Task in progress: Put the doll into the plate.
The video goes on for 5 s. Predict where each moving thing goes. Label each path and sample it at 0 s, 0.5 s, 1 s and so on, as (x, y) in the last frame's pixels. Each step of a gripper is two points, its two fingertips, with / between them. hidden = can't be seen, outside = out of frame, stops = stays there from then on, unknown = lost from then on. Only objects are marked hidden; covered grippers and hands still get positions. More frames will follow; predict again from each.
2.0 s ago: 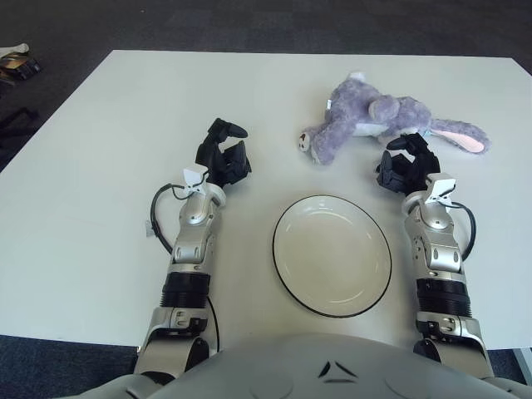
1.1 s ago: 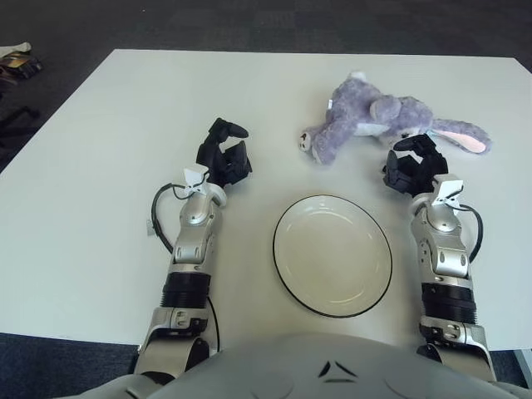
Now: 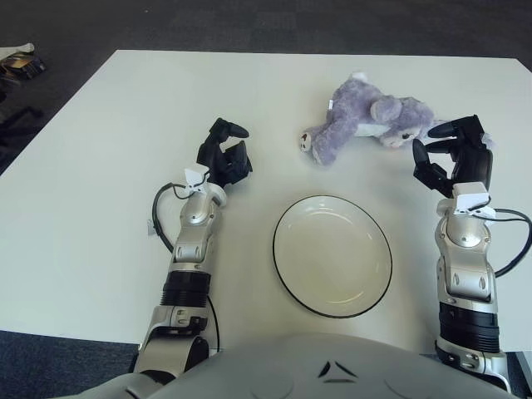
right gripper: (415, 139)/(427, 134) (394, 154)/(426, 116) (390, 150)/(424, 92) (391, 148)/(426, 78) (392, 145)/(425, 66) (392, 139)/(418, 55) (384, 140)/(400, 58) (376, 142)/(382, 68) (374, 143)/(376, 74) (373, 141)/(375, 79) (375, 136)/(380, 76)

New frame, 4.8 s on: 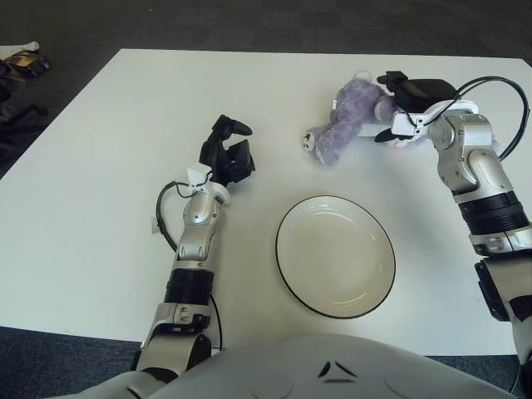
right gripper: (374, 139)/(377, 80) (377, 131)/(385, 71) (374, 126)/(382, 61) (374, 127)/(381, 63) (375, 128)/(382, 65) (373, 130)/(383, 66) (376, 123)/(393, 57) (384, 111)/(409, 43) (388, 109)/(413, 42) (390, 110)/(412, 42) (392, 108)/(420, 39)

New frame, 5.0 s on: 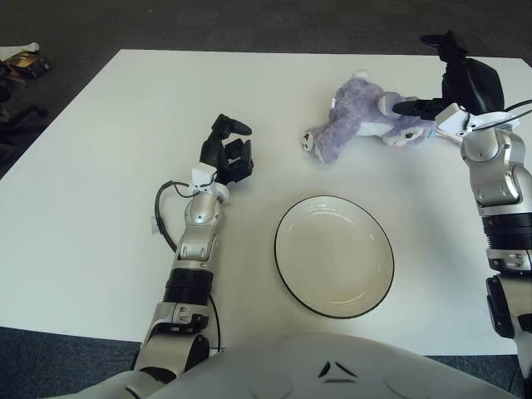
right gripper: (392, 108)/(420, 39) (392, 112)/(416, 44) (391, 115)/(413, 48) (388, 119)/(409, 53) (386, 123)/(406, 58) (379, 130)/(395, 69) (374, 136)/(385, 78) (369, 140)/(374, 84) stops

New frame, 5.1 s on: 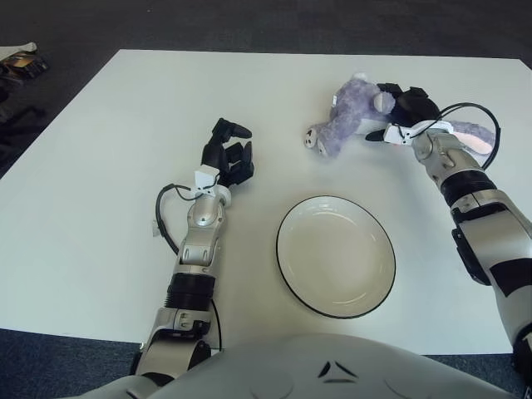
purple plush rabbit: (386, 116) (387, 115) (388, 114) (389, 113) (389, 115) (389, 118) (391, 119) (391, 120) (389, 122) (379, 127) (374, 129)
right gripper: (365, 138)/(374, 87) (366, 139)/(377, 89) (372, 140)/(383, 93) (374, 136)/(386, 95) (372, 132)/(388, 97) (372, 133)/(389, 99) (375, 133)/(391, 101) (377, 134)/(394, 102) (376, 137)/(393, 103) (373, 142)/(385, 101) (377, 142)/(383, 97)

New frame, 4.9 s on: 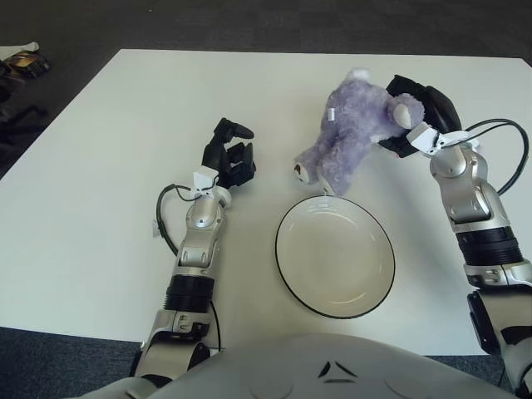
purple plush rabbit: (375, 129) (372, 132) (371, 136) (374, 136) (385, 147) (386, 166) (385, 189) (382, 220) (378, 240) (374, 247) (372, 248)
right gripper: (377, 141)/(383, 97) (379, 145)/(383, 96) (381, 147)/(383, 96) (391, 152)/(386, 99) (405, 155)/(389, 104) (408, 165)/(386, 115) (409, 179)/(382, 131) (402, 204)/(372, 154) (396, 220)/(364, 172) (392, 226)/(360, 179) (391, 229)/(358, 181)

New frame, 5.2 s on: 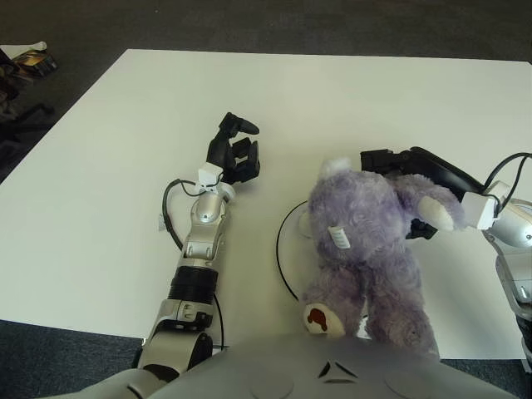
purple plush rabbit: (372, 249) (371, 249) (369, 249) (365, 244) (361, 240) (357, 238) (351, 236) (346, 233) stops
right gripper: (390, 230)/(357, 182) (391, 234)/(355, 185) (391, 237)/(352, 184) (387, 240)/(348, 177) (387, 236)/(348, 172) (387, 229)/(350, 169) (387, 222)/(352, 162) (393, 211)/(357, 152) (426, 183)/(379, 129) (462, 149)/(405, 102) (450, 136)/(410, 96)

